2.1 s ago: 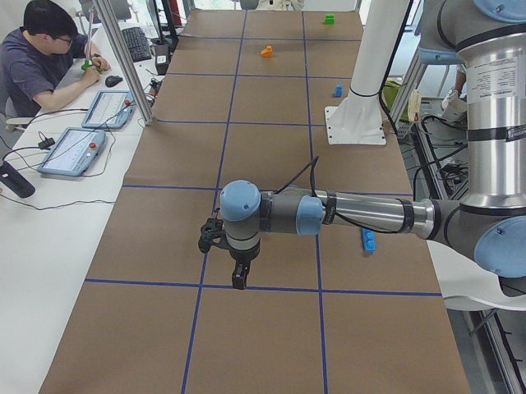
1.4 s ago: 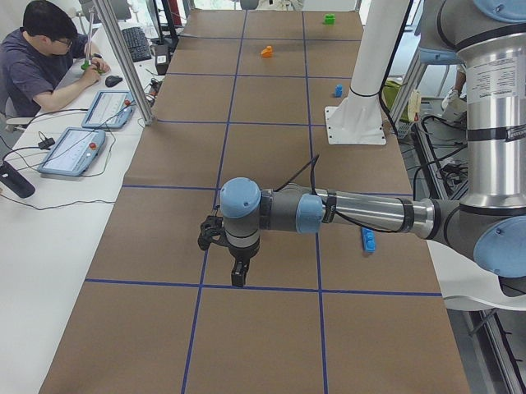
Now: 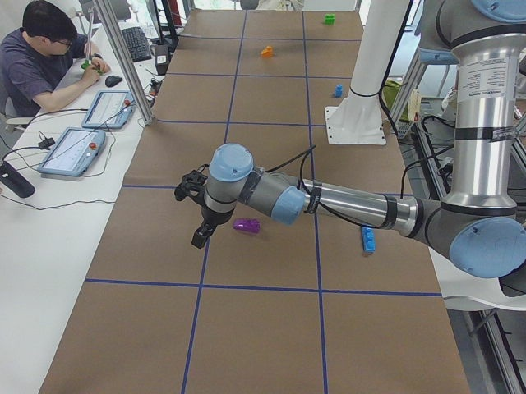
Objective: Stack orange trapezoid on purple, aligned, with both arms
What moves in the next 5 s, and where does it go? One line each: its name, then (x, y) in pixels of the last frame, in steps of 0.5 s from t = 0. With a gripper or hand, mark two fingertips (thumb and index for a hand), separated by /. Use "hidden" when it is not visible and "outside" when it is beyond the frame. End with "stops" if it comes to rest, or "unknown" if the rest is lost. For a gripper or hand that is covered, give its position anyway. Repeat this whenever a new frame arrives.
purple trapezoid block: (247, 225) (247, 225) (247, 225) (247, 225) (247, 225) (248, 208) (250, 187) (251, 167) (257, 140) (263, 116) (263, 117)
hand on the right: (96, 65)/(104, 70) (89, 62)/(95, 66) (85, 60)/(89, 63) (85, 61)/(90, 62) (85, 62)/(90, 61) (100, 62)/(105, 59) (116, 61)/(123, 58) (133, 61)/(140, 56) stops
robot's left gripper: (201, 244)/(219, 222) (217, 237)/(230, 215) (232, 232)/(241, 211) (242, 231)/(249, 211) (248, 234)/(253, 219) (250, 231)/(253, 223) (248, 223)/(250, 216) (252, 178)/(254, 172) (267, 133)/(267, 128) (268, 120)/(268, 115) (267, 122)/(267, 117)
robot's right gripper: outside (255, 13)/(249, 6) (255, 18)/(250, 11) stops

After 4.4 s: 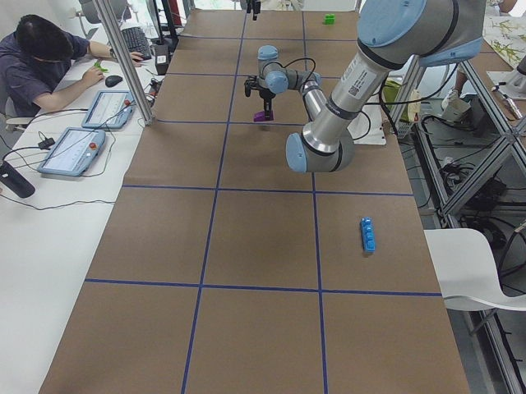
robot's left gripper: (268, 120)/(268, 116) (267, 122)/(268, 117) (267, 123)/(267, 118) (266, 123)/(267, 119) (266, 124)/(266, 119) (267, 124)/(267, 119) (267, 123)/(267, 119) (266, 125)/(268, 115) (262, 112)/(265, 99) (255, 109)/(261, 97) (228, 126)/(240, 113)
robot's right gripper: (256, 21)/(251, 14) (256, 21)/(251, 14) (256, 21)/(251, 14) (256, 21)/(251, 14) (256, 21)/(251, 14) (256, 21)/(251, 14) (257, 21)/(251, 14) (257, 21)/(251, 14) (257, 21)/(251, 14) (260, 27)/(256, 20) (267, 36)/(264, 29)

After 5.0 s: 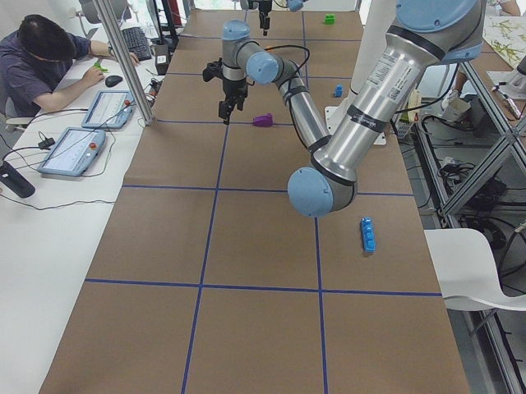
orange trapezoid block: hidden hidden (266, 52) (266, 52) (263, 53) (256, 57) (251, 59) hidden hidden hidden hidden
robot's left gripper: (228, 125)/(241, 112) (226, 154)/(237, 138) (227, 154)/(237, 138) (227, 154)/(238, 138) (228, 154)/(238, 138) (228, 155)/(239, 139) (230, 160)/(240, 143) stops
robot's right gripper: (267, 36)/(263, 29) (268, 48)/(266, 41) (269, 53)/(268, 46) (270, 53)/(269, 50) (270, 53)/(269, 50) (264, 56)/(263, 54) (250, 63)/(249, 60) (251, 72)/(251, 68) (262, 89)/(262, 85) (264, 106)/(265, 101) (266, 110)/(267, 105)

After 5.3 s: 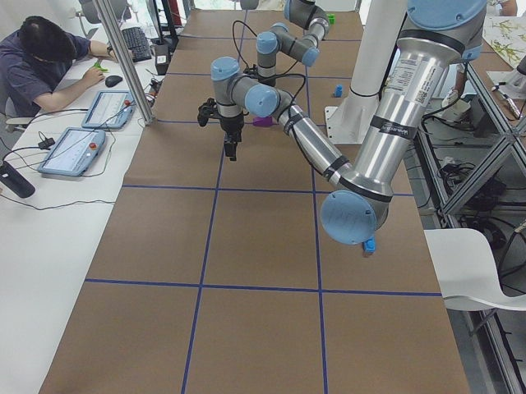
hand on the right: (130, 58)/(135, 55) (130, 59)/(135, 55) (129, 59)/(134, 56) (129, 59)/(134, 56) (129, 59)/(133, 56) (119, 60)/(124, 60) (114, 60)/(119, 63) stops
robot's right gripper: (267, 110)/(268, 106) (268, 111)/(268, 106) (268, 112)/(268, 108) (268, 113)/(268, 109) (268, 114)/(268, 110) (268, 115)/(268, 110) (269, 116)/(269, 111) (270, 116)/(270, 112) (270, 117)/(270, 113) (270, 118)/(270, 107) (261, 102)/(261, 91)

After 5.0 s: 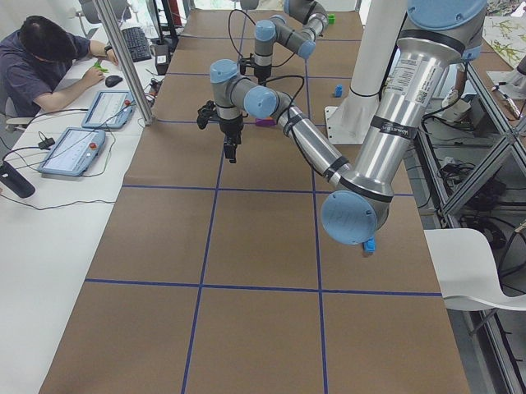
hand on the right: (113, 60)/(118, 63) (113, 60)/(118, 63) (113, 60)/(118, 63) (113, 60)/(118, 63) (113, 60)/(118, 63) (113, 60)/(118, 63) (113, 60)/(118, 63) (118, 60)/(123, 61) (124, 59)/(129, 59) (126, 58)/(132, 56) (108, 52)/(108, 49)
robot's left gripper: (233, 163)/(239, 145) (235, 170)/(240, 152) (230, 193)/(238, 174) (232, 227)/(240, 205) (238, 265)/(245, 238) (242, 276)/(249, 248) (242, 277)/(248, 250) stops
robot's right gripper: (261, 103)/(261, 92) (243, 64)/(241, 55) (241, 30)/(236, 21) (255, 19)/(250, 11) (262, 14)/(259, 6) (262, 12)/(260, 4) (263, 12)/(261, 4) stops

